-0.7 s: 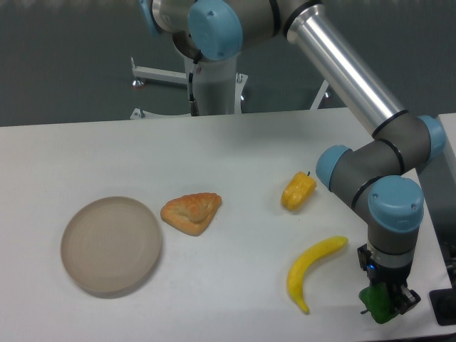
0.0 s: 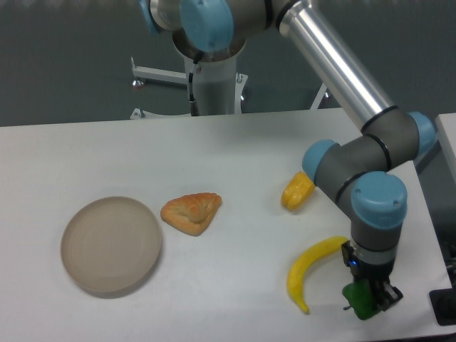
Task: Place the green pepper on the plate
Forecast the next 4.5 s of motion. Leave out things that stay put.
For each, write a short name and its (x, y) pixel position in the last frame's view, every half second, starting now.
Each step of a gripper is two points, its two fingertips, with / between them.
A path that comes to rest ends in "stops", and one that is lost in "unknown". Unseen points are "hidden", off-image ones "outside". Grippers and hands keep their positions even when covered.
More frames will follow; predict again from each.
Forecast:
green pepper: (361, 299) (290, 269) (218, 238) (164, 227) (133, 238) (109, 248) (109, 249) (110, 250) (111, 248) (112, 246)
gripper: (375, 308)/(361, 291) (327, 269)/(312, 255) (235, 228)/(219, 218) (162, 217)/(144, 210) (125, 236)/(105, 231) (121, 245)/(102, 241) (121, 248)/(103, 243) (122, 247)/(104, 242) (126, 246)/(98, 238) (128, 244)/(90, 233)

